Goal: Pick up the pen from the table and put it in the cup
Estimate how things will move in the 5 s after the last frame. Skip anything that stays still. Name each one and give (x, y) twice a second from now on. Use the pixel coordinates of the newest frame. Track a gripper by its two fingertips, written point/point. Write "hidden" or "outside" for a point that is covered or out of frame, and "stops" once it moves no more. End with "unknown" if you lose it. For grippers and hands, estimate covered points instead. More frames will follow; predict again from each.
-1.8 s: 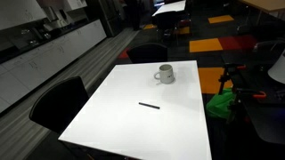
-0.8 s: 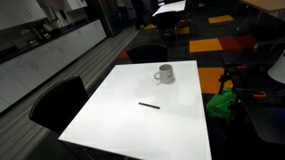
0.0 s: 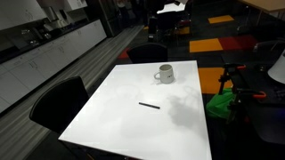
black pen: (149, 106) (149, 106) (149, 106) (149, 106) (149, 106) (149, 106) (149, 106) (148, 106) (148, 106) (146, 104) (141, 91)
gripper: (150, 32)/(150, 41) (140, 57)/(136, 66) (145, 80)/(141, 91) (145, 81)/(140, 92) (144, 87)/(139, 98) (145, 93)/(139, 104) (146, 99)/(141, 108) (146, 102)/(143, 108) (145, 104)/(144, 106) (140, 103)/(139, 104) (135, 90)/(135, 91)

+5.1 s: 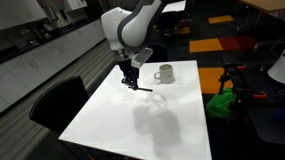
black pen: (140, 89) (144, 82) (147, 76) (146, 69) (144, 65) hidden hidden hidden hidden hidden hidden
gripper: (136, 88)/(135, 89) (145, 77)/(144, 78) (146, 75)/(145, 76) (143, 67)/(142, 68) (141, 59)/(139, 60) (146, 50)/(144, 50) (156, 43)/(154, 43) (156, 43)/(154, 44) (159, 33)/(158, 33) (158, 36)/(156, 36) (160, 43)/(159, 44)

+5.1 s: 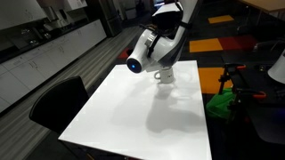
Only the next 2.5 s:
gripper: (161, 46)/(159, 46) (163, 54)/(161, 55) (166, 56)/(157, 59) (167, 55)/(155, 59) (164, 51)/(152, 54) (163, 32)/(149, 35)

